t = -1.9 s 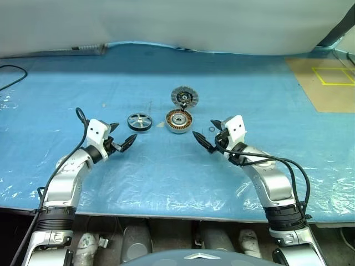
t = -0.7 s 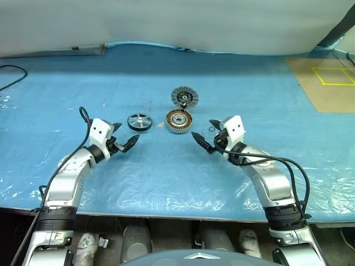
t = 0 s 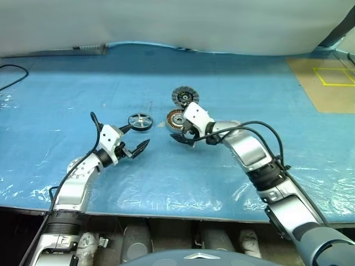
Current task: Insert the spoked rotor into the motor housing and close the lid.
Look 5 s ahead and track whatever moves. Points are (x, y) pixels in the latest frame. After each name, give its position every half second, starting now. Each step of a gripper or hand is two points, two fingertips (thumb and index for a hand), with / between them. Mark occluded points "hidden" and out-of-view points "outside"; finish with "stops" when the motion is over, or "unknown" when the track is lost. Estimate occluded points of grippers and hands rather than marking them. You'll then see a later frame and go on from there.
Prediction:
motor housing with copper coils: (179, 121) (179, 121) (178, 124) (176, 141) (179, 143) (178, 144) (182, 130) (186, 121) stops
round motor lid: (185, 97) (185, 97) (183, 101) (179, 117) (181, 117) (178, 118) (182, 106) (188, 97) stops
left gripper: (133, 125)/(150, 139) (136, 131)/(154, 145) (137, 129)/(154, 143) (136, 129)/(153, 142) (138, 129)/(154, 142) (139, 130)/(155, 144) (140, 129)/(156, 143) (140, 128)/(156, 143) (139, 128)/(155, 143) (138, 129)/(154, 143) (137, 130)/(154, 144)
right gripper: (183, 118)/(170, 135) (179, 122)/(168, 137) (179, 124)/(175, 135) (179, 141)/(176, 152) (187, 127)/(181, 148) (206, 127)/(193, 143) (214, 129)/(198, 141) (208, 122)/(192, 136) (193, 120)/(180, 134) (184, 119)/(172, 134) (185, 118)/(172, 132)
human hand: outside outside outside outside (298, 147)/(295, 142) (209, 135)/(207, 127) (189, 119)/(187, 112) (254, 129)/(251, 126) outside outside outside

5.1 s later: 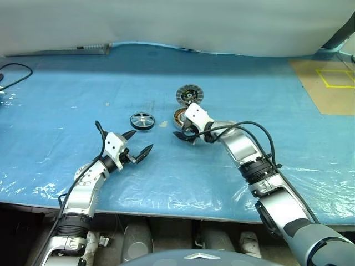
motor housing with copper coils: (186, 120) (182, 122) (176, 136) (177, 137) (177, 137) (177, 138) (179, 138) (175, 137) stops
round motor lid: (190, 95) (182, 100) (176, 111) (176, 111) (175, 111) (176, 112) (178, 112) (174, 111) stops
small dark washer: hidden hidden (214, 130) (214, 130) hidden hidden hidden (185, 134) (175, 135) hidden hidden
left gripper: (136, 130)/(154, 144) (136, 131)/(153, 144) (136, 131)/(153, 145) (138, 130)/(154, 144) (142, 130)/(157, 145) (142, 131)/(157, 145) (143, 134)/(159, 150) (150, 137)/(165, 152) stops
right gripper: (185, 117)/(172, 132) (182, 122)/(178, 134) (175, 136)/(171, 146) (186, 125)/(176, 140) (217, 120)/(204, 127) (212, 127)/(203, 131) (214, 136)/(212, 137) (187, 132)/(186, 134) (176, 135)/(175, 136) (175, 131)/(169, 136) (175, 127)/(164, 136)

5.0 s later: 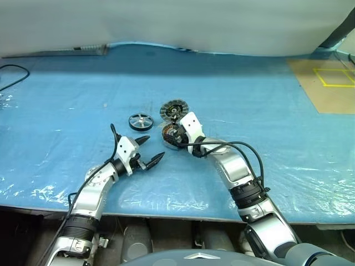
left gripper: (150, 136)/(165, 152) (150, 136)/(165, 152) (149, 136)/(165, 151) (149, 136)/(165, 151) (149, 137)/(164, 152) (149, 138)/(164, 152) (149, 138)/(164, 152) (143, 132)/(158, 146) (129, 117)/(144, 129) (130, 111)/(143, 121) (138, 112)/(148, 120)
right gripper: (175, 127)/(164, 136) (175, 128)/(167, 136) (174, 130)/(170, 134) (173, 132)/(172, 134) (172, 132)/(171, 134) (171, 133)/(169, 135) (173, 133)/(171, 135) (174, 129)/(173, 130) (170, 126)/(169, 128) (177, 131)/(176, 132) (183, 137)/(182, 139)

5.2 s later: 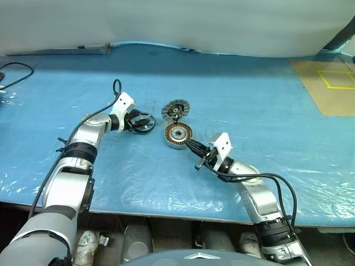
spoked rotor: (143, 123) (142, 124) (142, 123) (141, 125) (142, 125) (143, 126) (152, 131) (176, 129) (177, 127) (175, 128) (174, 130)
left gripper: (141, 112)/(150, 120) (141, 115)/(149, 123) (138, 114)/(146, 122) (140, 119)/(144, 125) (142, 123)/(144, 126) (144, 126)/(144, 128) (154, 129)/(154, 132) (179, 127)/(179, 130) (180, 126)/(179, 129) (177, 126)/(177, 130) (175, 129)/(174, 132)
right gripper: (185, 139)/(184, 141) (188, 141)/(187, 144) (188, 142)/(187, 144) (188, 143)/(187, 145) (188, 144)/(187, 145) (190, 143)/(189, 145) (193, 144)/(192, 145) stops

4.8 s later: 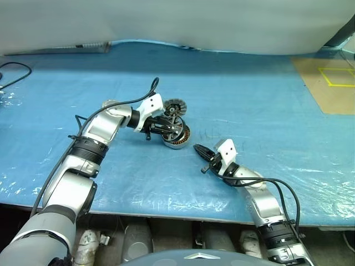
round motor lid: (173, 109) (174, 109) (176, 110) (176, 110) (175, 110) (175, 110) (171, 110) (172, 113) (172, 128) stops
left gripper: (176, 127)/(175, 131) (174, 133)/(173, 136) (172, 140)/(172, 142) (150, 136)/(151, 137) (157, 145)/(158, 146) (160, 147)/(160, 148) (162, 147)/(163, 149) (162, 147)/(163, 148) (161, 145)/(162, 147) (161, 146)/(162, 148) (159, 147)/(160, 149)
right gripper: (195, 145)/(194, 146) (196, 142)/(195, 143) (197, 138)/(196, 140) (182, 124)/(181, 126) (166, 133)/(165, 135) (173, 120)/(172, 122) (191, 103)/(190, 104) (172, 98)/(171, 100) (163, 125)/(162, 127) (168, 129)/(165, 133) (174, 116)/(159, 128)

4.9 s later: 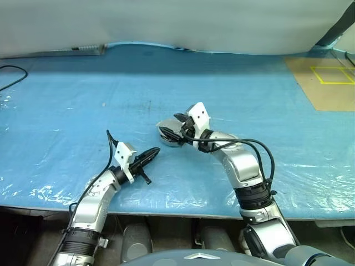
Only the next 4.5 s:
left gripper: (159, 147)/(160, 149) (159, 147)/(159, 149) (158, 146)/(159, 148) (158, 146)/(159, 148) (159, 146)/(159, 148) (158, 147)/(159, 148) (158, 147)/(159, 149) (158, 147)/(159, 149) (154, 125)/(155, 126) (163, 124)/(164, 127)
right gripper: (174, 115)/(159, 127) (175, 119)/(161, 131) (178, 118)/(167, 127) (176, 117)/(165, 127) (177, 117)/(165, 127) (177, 117)/(163, 131) (179, 117)/(165, 130) (179, 117)/(166, 130) (178, 120)/(165, 132) (177, 121)/(165, 133)

